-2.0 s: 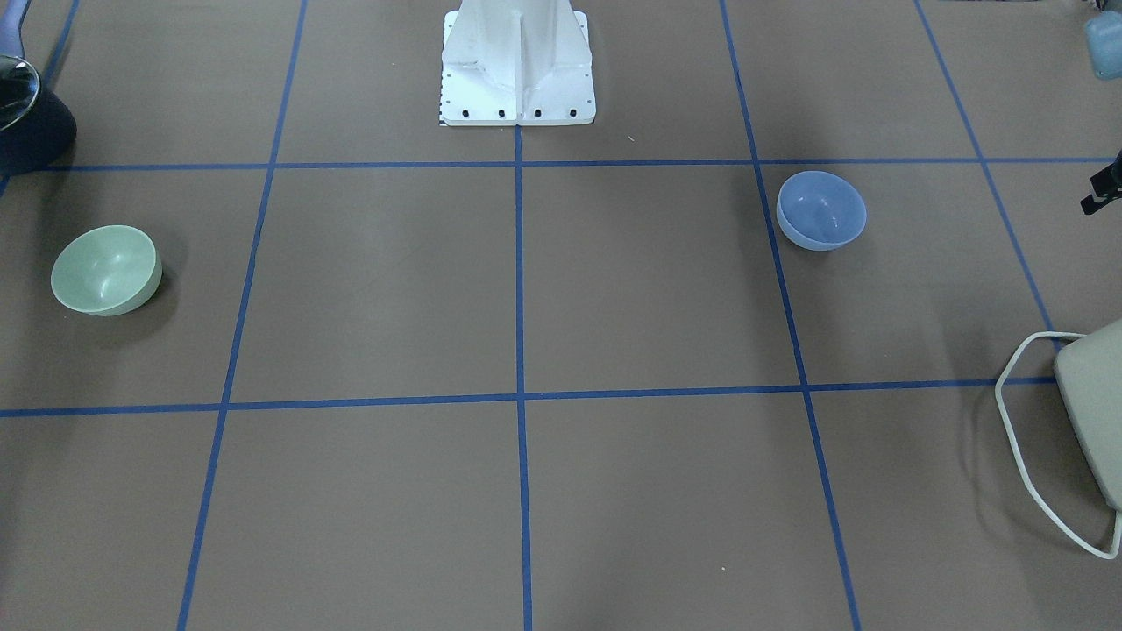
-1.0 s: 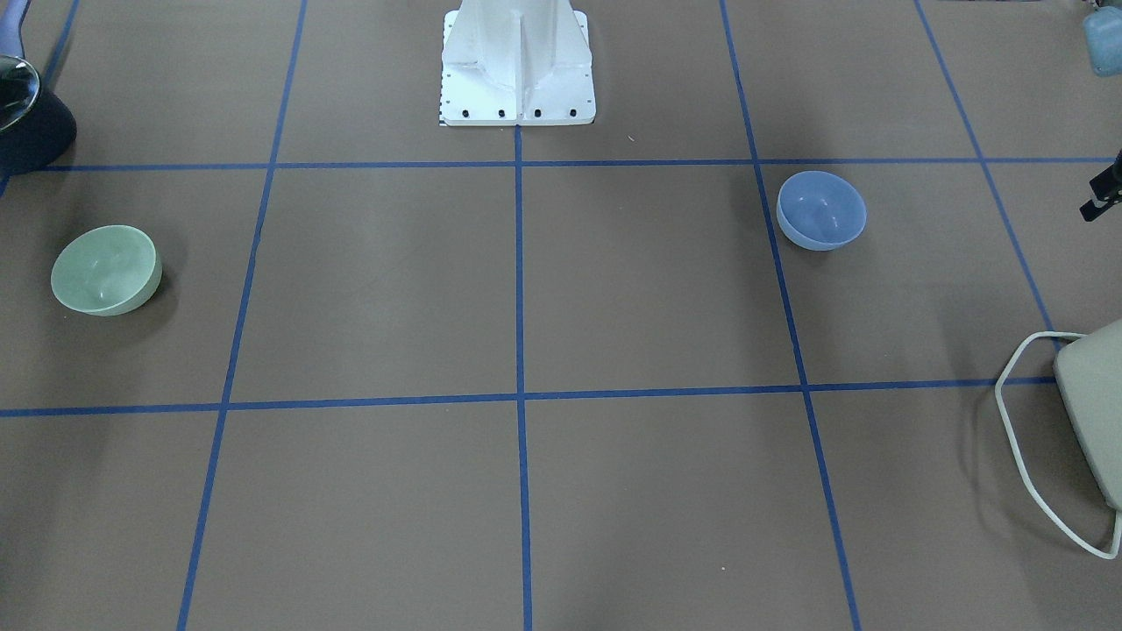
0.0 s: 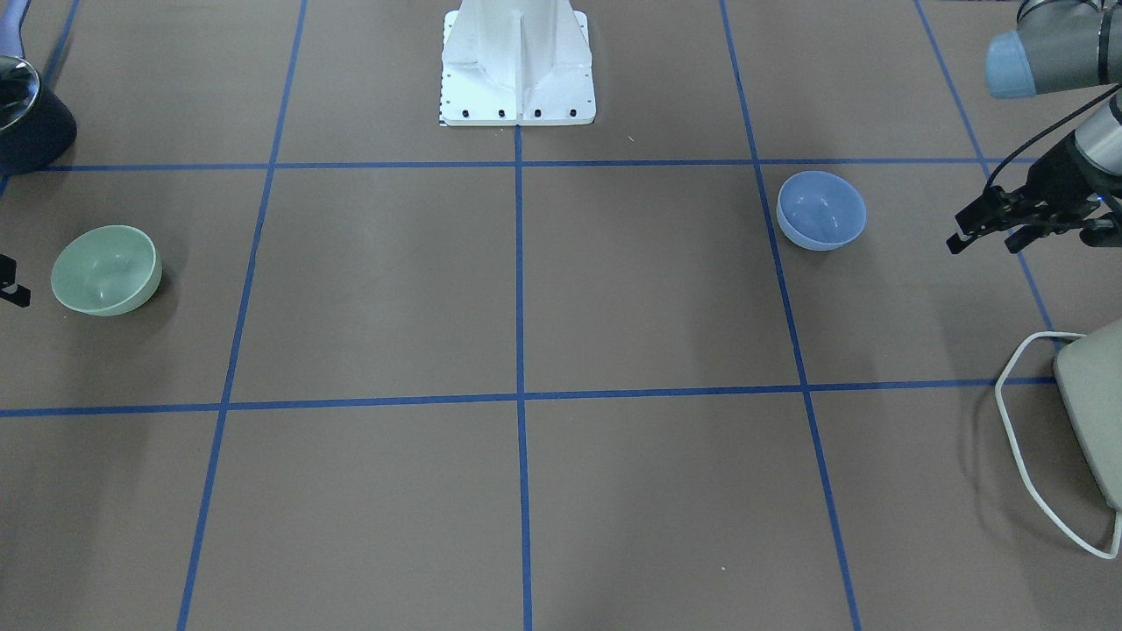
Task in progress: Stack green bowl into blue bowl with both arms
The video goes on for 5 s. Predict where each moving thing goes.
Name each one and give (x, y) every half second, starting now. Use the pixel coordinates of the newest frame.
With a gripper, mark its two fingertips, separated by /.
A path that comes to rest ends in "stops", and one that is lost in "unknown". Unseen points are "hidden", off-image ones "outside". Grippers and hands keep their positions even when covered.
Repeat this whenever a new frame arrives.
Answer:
blue bowl: (820, 210) (820, 210) (820, 210) (820, 210) (820, 210) (820, 210) (818, 210) (815, 210) (796, 215) (746, 229) (690, 246)
robot's left gripper: (1006, 250)/(950, 251) (931, 243)/(880, 240) (909, 223)/(860, 217) (884, 217)/(841, 211) (874, 217)/(839, 212) (864, 218)/(840, 214) (859, 219)/(842, 217) (851, 219)/(849, 218) (837, 215)/(835, 214) (779, 233)/(777, 233) (723, 247)/(721, 247)
robot's right gripper: (37, 309)/outside (42, 309)/outside (43, 309)/outside (45, 309)/outside (48, 309)/outside (53, 308)/outside stops

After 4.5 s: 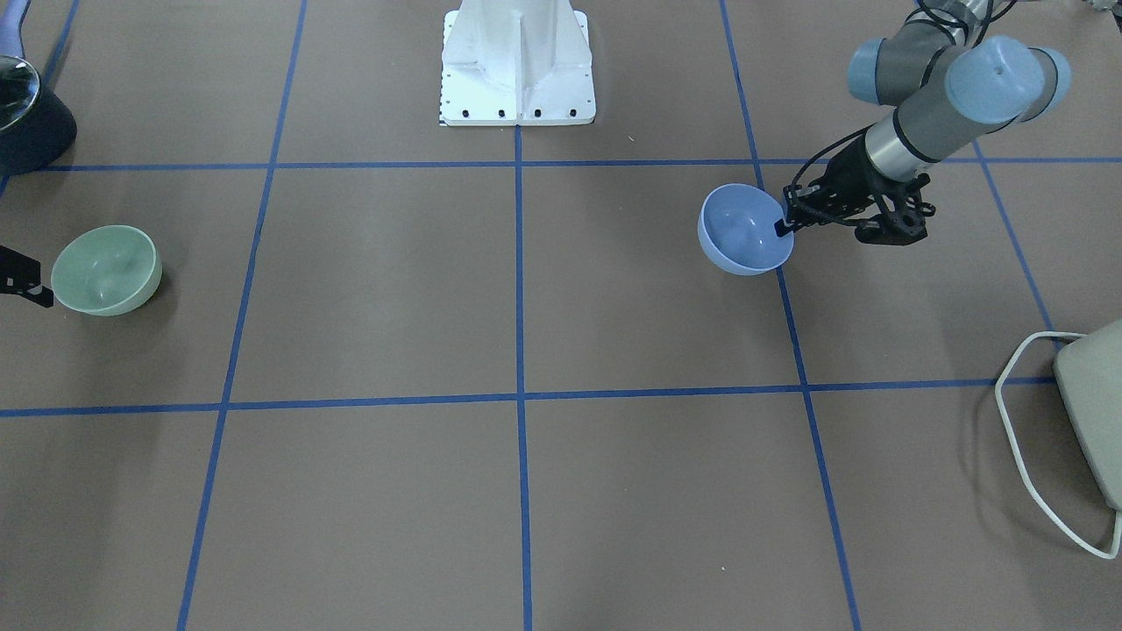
blue bowl: (745, 230) (690, 246) (634, 262) (579, 279) (557, 287) (536, 295) (521, 302) stops
robot's left gripper: (778, 233)/(776, 233) (723, 247)/(720, 247) (667, 262)/(664, 263) (622, 274)/(620, 275) (584, 289)/(582, 290) (566, 298)/(564, 298) (564, 296)/(562, 297) (564, 296)/(561, 296) (564, 295)/(558, 296) (582, 293)/(542, 296) (583, 294)/(541, 297)
robot's right gripper: (60, 309)/outside (60, 308)/outside (60, 308)/outside (63, 308)/outside (65, 307)/outside (67, 307)/outside (67, 307)/outside (67, 307)/outside (67, 307)/outside (69, 308)/outside (84, 310)/(15, 336)

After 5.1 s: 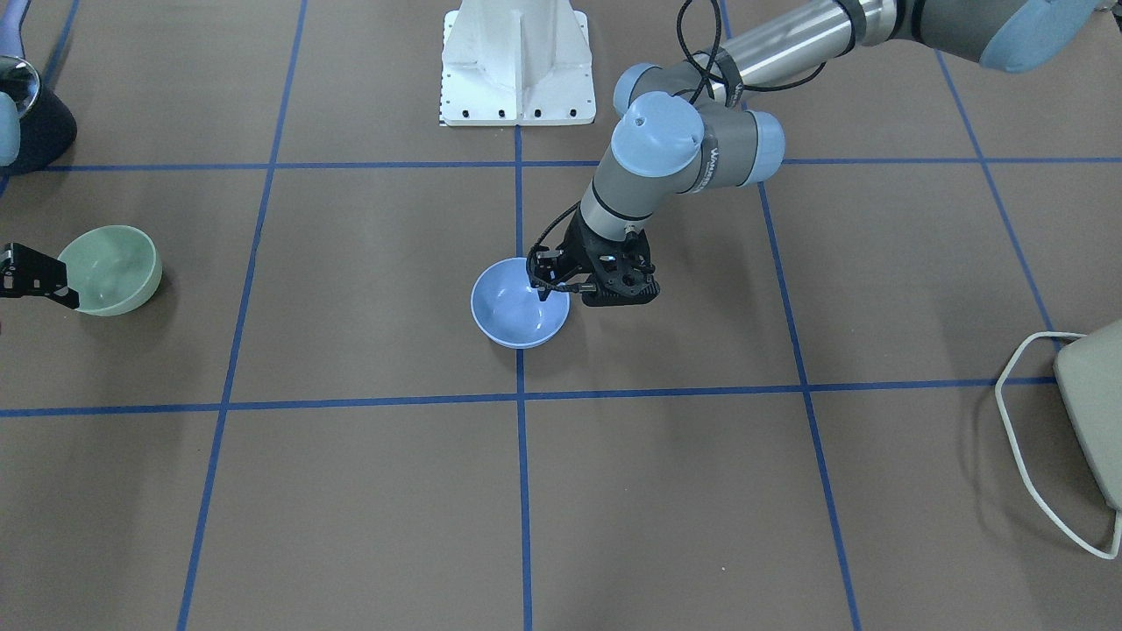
robot's left gripper: (584, 295)/(542, 297) (607, 299)/(563, 301) (675, 309)/(630, 309) (758, 325)/(712, 323) (820, 325)/(775, 321) (828, 325)/(782, 321) stops
robot's right gripper: (84, 310)/(15, 336) (79, 309)/(15, 336) (65, 296)/(5, 325) (59, 285)/(6, 310) (58, 281)/(6, 304) (77, 280)/(27, 305) (90, 279)/(45, 302) (92, 281)/(55, 300) (88, 286)/(65, 298) (86, 288)/(70, 297) (80, 292)/(76, 294)

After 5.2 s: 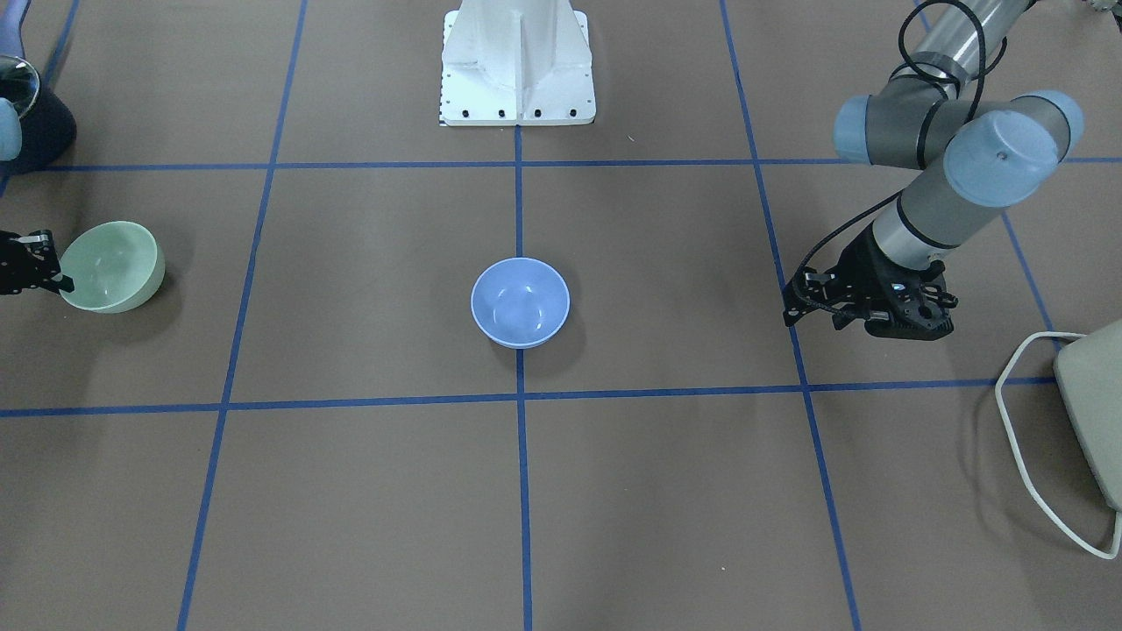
green bowl: (110, 266) (132, 270) (155, 275) (198, 287) (255, 292) (329, 287) (402, 282) (457, 275) (506, 268) (519, 270) (522, 274)
robot's right gripper: (79, 292)/(77, 294) (87, 297)/(85, 299) (121, 306)/(119, 307) (155, 319)/(153, 321) (218, 324)/(216, 325) (278, 323)/(275, 324) (352, 309)/(349, 311) (430, 291)/(427, 291) (463, 286)/(461, 287) (472, 288)/(469, 289) (476, 291)/(474, 292)

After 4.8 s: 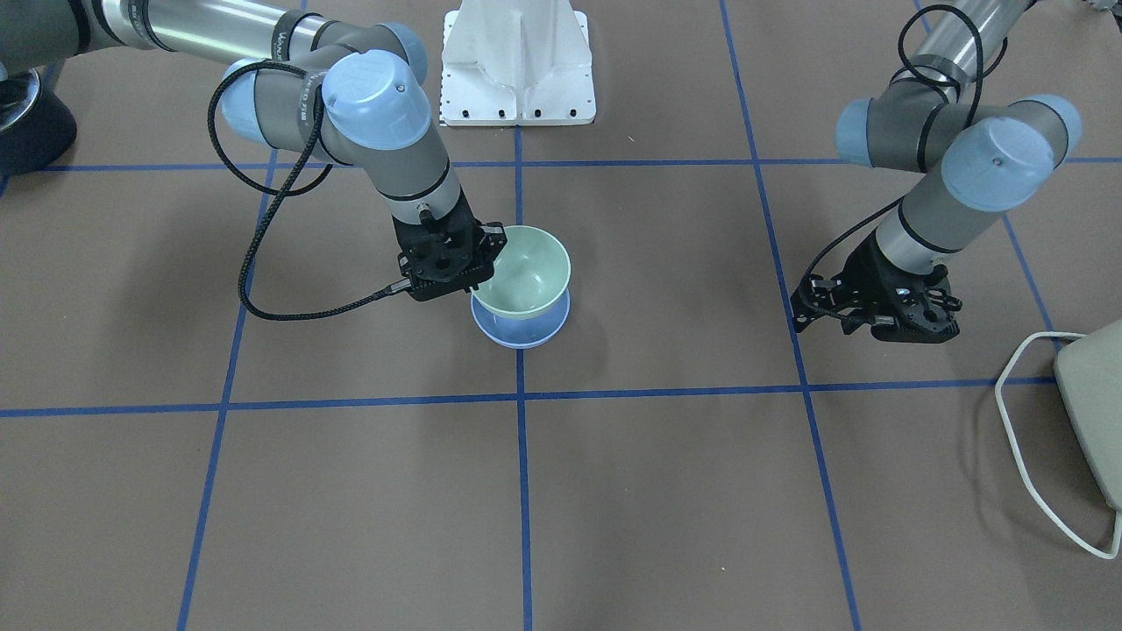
green bowl: (521, 272) (523, 276) (524, 281) (523, 287) (522, 292) (524, 295) stops
robot's right gripper: (474, 291)/(471, 292) (479, 292)/(477, 292) (478, 298)/(475, 299) (478, 303)/(475, 304) (479, 309)/(476, 310) stops

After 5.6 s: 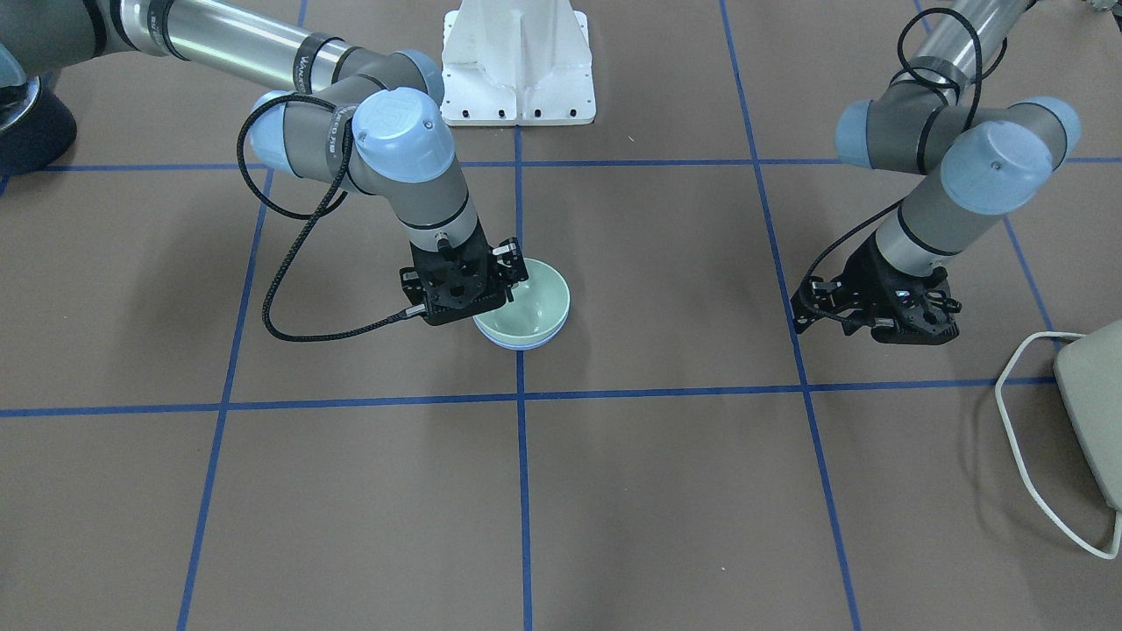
robot's left gripper: (840, 331)/(794, 329) (840, 331)/(794, 329) (849, 329)/(802, 325) (909, 323)/(858, 316) (992, 308)/(929, 300) (1060, 288)/(995, 280) (1080, 267)/(1018, 260) (1113, 247)/(1050, 242) outside/(1061, 234) stops
robot's right gripper: (506, 303)/(455, 318) (490, 287)/(425, 308) (427, 289)/(361, 311) (317, 315)/(250, 339) (220, 336)/(151, 358) (103, 351)/(32, 358) outside outside outside stops

